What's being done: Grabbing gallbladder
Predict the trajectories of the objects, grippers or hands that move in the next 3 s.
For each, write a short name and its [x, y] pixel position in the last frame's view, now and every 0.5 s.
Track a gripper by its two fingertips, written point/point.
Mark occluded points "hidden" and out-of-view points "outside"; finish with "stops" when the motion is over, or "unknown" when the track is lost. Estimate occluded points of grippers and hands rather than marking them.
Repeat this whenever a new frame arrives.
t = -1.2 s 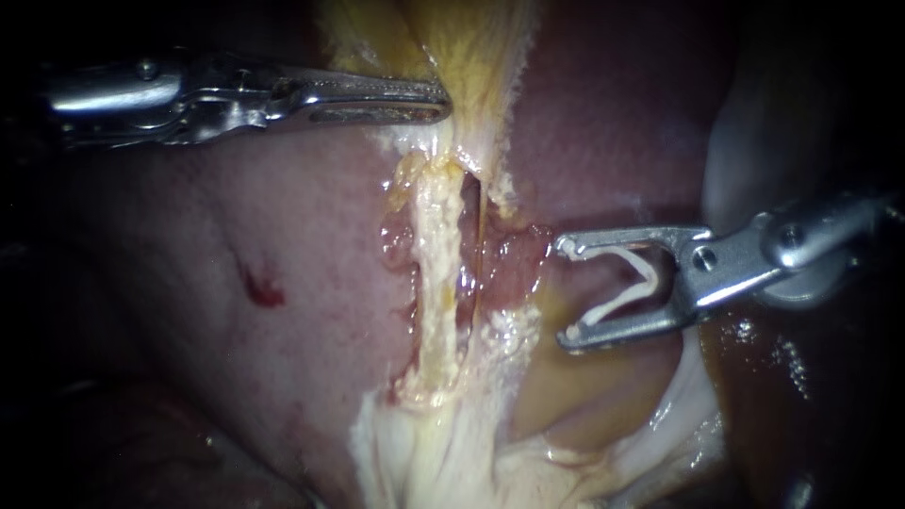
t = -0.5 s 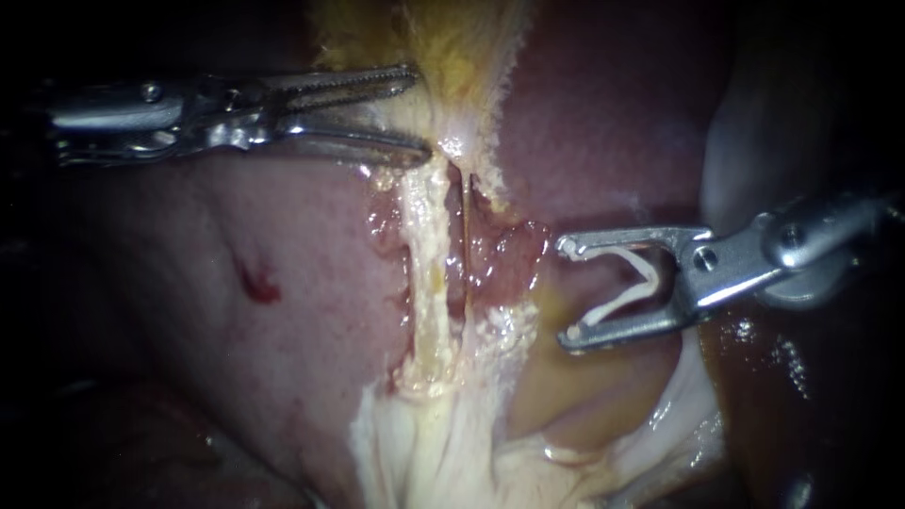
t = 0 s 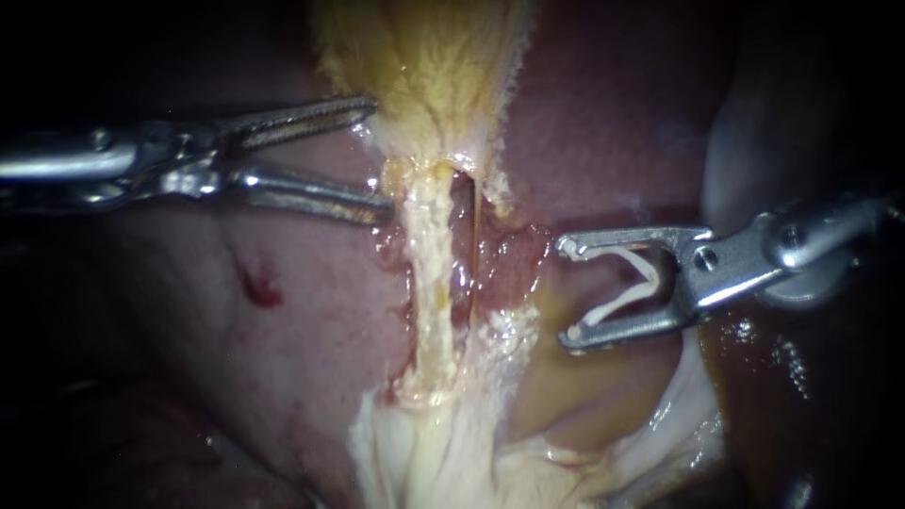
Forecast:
left gripper: [375, 106]/[390, 212] [393, 131]/[412, 237] [412, 156]/[433, 262] [426, 178]/[435, 233] [427, 191]/[427, 205] [378, 172]/[378, 186] [339, 157]/[338, 171]

